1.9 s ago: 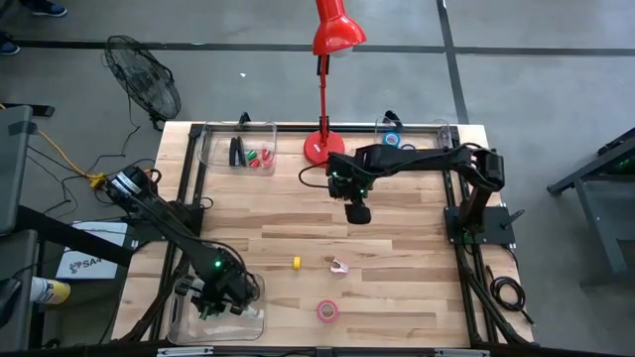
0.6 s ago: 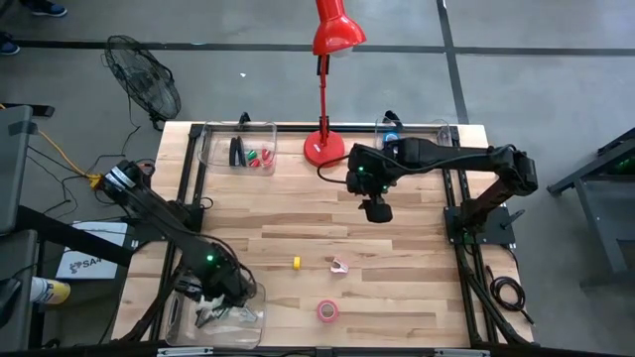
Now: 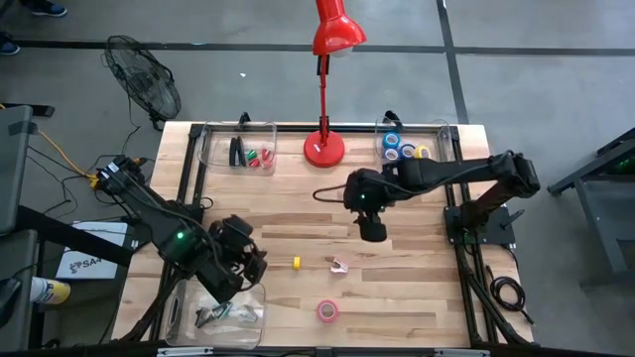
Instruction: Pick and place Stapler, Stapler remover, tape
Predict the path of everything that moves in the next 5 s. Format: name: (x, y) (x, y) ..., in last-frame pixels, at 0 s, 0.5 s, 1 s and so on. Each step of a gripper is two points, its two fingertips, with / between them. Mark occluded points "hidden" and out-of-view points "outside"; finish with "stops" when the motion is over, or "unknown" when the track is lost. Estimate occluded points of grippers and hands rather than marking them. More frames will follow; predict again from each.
robot's right gripper: (356, 222)/(354, 207) (352, 240)/(356, 224) (354, 266)/(357, 252) (360, 272)/(363, 257) (360, 269)/(362, 254) (354, 273)/(355, 259) (350, 277)/(350, 262) (341, 273)/(343, 257) (334, 276)/(336, 260) (339, 276)/(340, 267) (337, 285)/(337, 279)

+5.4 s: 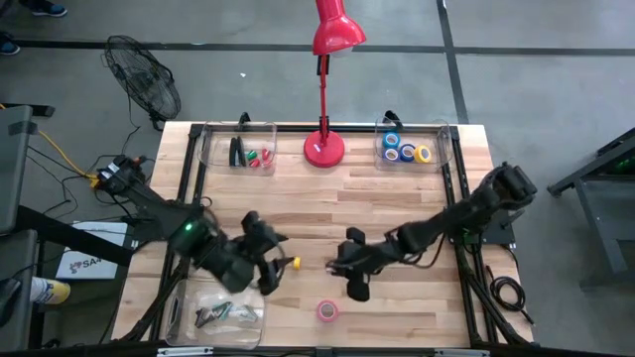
pink staple remover: (334, 267) (345, 238) (343, 235) (341, 232) (339, 230) (339, 230) (339, 227) (339, 229) (321, 233) hidden hidden
robot's left gripper: (289, 238)/(295, 257) (310, 217)/(316, 235) (316, 203)/(323, 219) (327, 210)/(332, 228) (336, 218)/(341, 237) (336, 219)/(340, 236) (337, 225)/(339, 231) (337, 226)/(338, 232) (324, 230)/(325, 236) (270, 278)/(272, 283) (233, 304)/(236, 309)
robot's right gripper: (332, 276)/(332, 270) (345, 245)/(345, 239) (351, 241)/(350, 235) (339, 238)/(337, 231) (339, 237)/(337, 231) (338, 235)/(337, 229) (338, 231)/(336, 225) (339, 233)/(337, 223) (359, 240)/(357, 224) (364, 237)/(363, 221) (351, 233)/(350, 216)

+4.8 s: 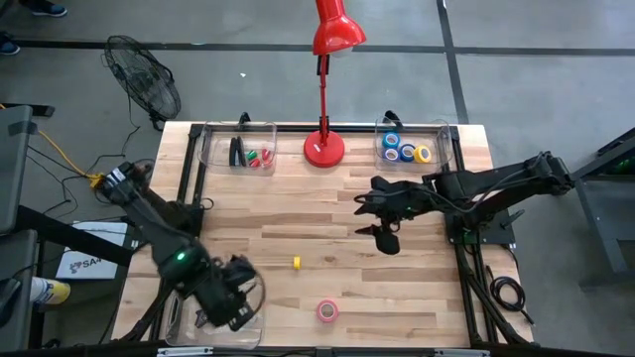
robot's left gripper: (243, 299)/(246, 304) (221, 305)/(225, 308) (221, 322)/(225, 325) (218, 319)/(226, 323) (224, 302)/(233, 306) (254, 268)/(261, 275) (258, 261)/(264, 270) (258, 260)/(264, 270) (258, 260)/(264, 270) (259, 259)/(265, 269) (267, 252)/(272, 262)
robot's right gripper: (356, 232)/(355, 216) (347, 239)/(346, 224) (333, 242)/(332, 226) (321, 253)/(320, 238) (349, 247)/(349, 232) (362, 254)/(363, 240) (344, 285)/(344, 269) (330, 307)/(329, 291) (330, 306)/(330, 293) (340, 295)/(340, 293) (376, 225)/(376, 223)

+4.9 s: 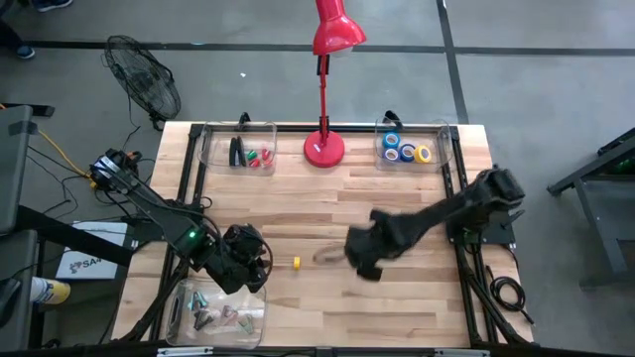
robot's left gripper: (266, 253)/(272, 263) (268, 253)/(273, 262) (276, 247)/(282, 255) (279, 242)/(285, 250) (278, 241)/(285, 249) (279, 239)/(286, 247) (287, 237)/(295, 243) (286, 247)/(296, 251) (291, 260)/(301, 262) (291, 260)/(302, 260) (294, 265)/(305, 266)
robot's right gripper: (366, 248)/(366, 246) (402, 171)/(403, 169) (416, 132)/(416, 131) (421, 144)/(422, 143) (413, 153)/(416, 149) (414, 147)/(422, 139) (418, 152)/(427, 144) (421, 165)/(428, 158) (421, 172)/(426, 163) (420, 177)/(424, 166) (422, 180)/(425, 168)

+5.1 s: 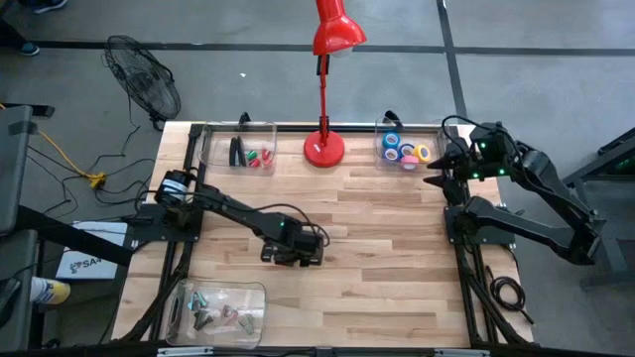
robot's left gripper: (293, 267)/(303, 267) (293, 269)/(298, 270) (301, 276)/(305, 278) (295, 250)/(296, 256) (286, 240)/(279, 255) (293, 246)/(284, 259) (297, 249)/(288, 260) (293, 253)/(291, 257) (295, 246)/(294, 250) (292, 213)/(292, 218) (264, 156)/(266, 160)

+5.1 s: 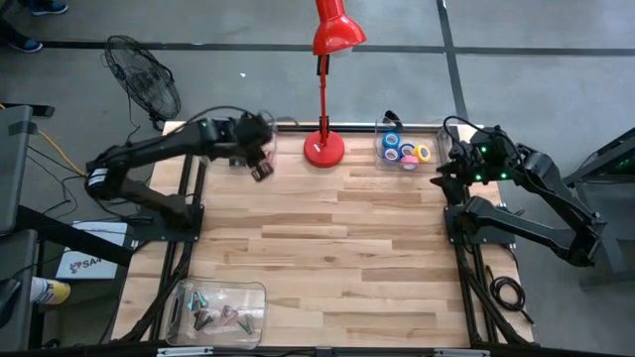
robot's left gripper: (261, 150)/(263, 154) (240, 132)/(244, 133) (238, 146)/(243, 147) (246, 151)/(255, 154) (255, 150)/(262, 156) (264, 183)/(266, 191) (261, 184)/(261, 191) (260, 174)/(260, 182) (261, 175)/(261, 182) (260, 178)/(259, 186) (257, 189)/(256, 197)
robot's right gripper: (429, 182)/(435, 172) (429, 177)/(437, 169) (431, 174)/(439, 166) (430, 172)/(439, 164) (432, 178)/(438, 171) (422, 175)/(422, 166) (412, 169)/(411, 162) (404, 180)/(404, 172) (401, 185)/(401, 177) stops

